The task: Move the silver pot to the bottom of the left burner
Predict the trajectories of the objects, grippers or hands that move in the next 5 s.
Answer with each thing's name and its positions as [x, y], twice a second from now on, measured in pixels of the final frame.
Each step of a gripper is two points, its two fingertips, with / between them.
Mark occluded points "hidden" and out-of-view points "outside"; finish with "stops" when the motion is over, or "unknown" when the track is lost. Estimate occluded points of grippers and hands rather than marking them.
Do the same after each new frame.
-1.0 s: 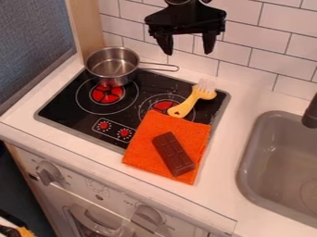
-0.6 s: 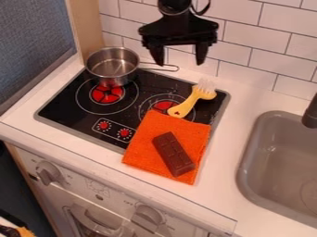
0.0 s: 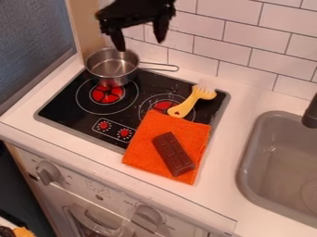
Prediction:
silver pot: [115, 67] [115, 67] [115, 67] [115, 67] [115, 67] [118, 65] [121, 63] [123, 64] [123, 60] [117, 58] [93, 68]
black robot gripper: [122, 51]/[160, 43] [98, 56]/[129, 42] [90, 73]/[115, 56] [91, 80]/[113, 65] [93, 88]/[111, 73] [99, 85]/[109, 74] [103, 82]/[107, 75] [104, 82]/[108, 76] [103, 79]/[107, 72] [96, 78]/[101, 71] [67, 90]/[73, 83]

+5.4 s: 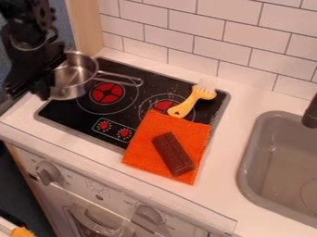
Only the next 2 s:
silver pot: [73, 76] [63, 96] [61, 106] [59, 108] [59, 108]
black robot gripper: [44, 100]/[50, 93] [35, 119]/[41, 111] [34, 132]/[41, 124] [27, 132]/[50, 114] [27, 119]/[57, 98]

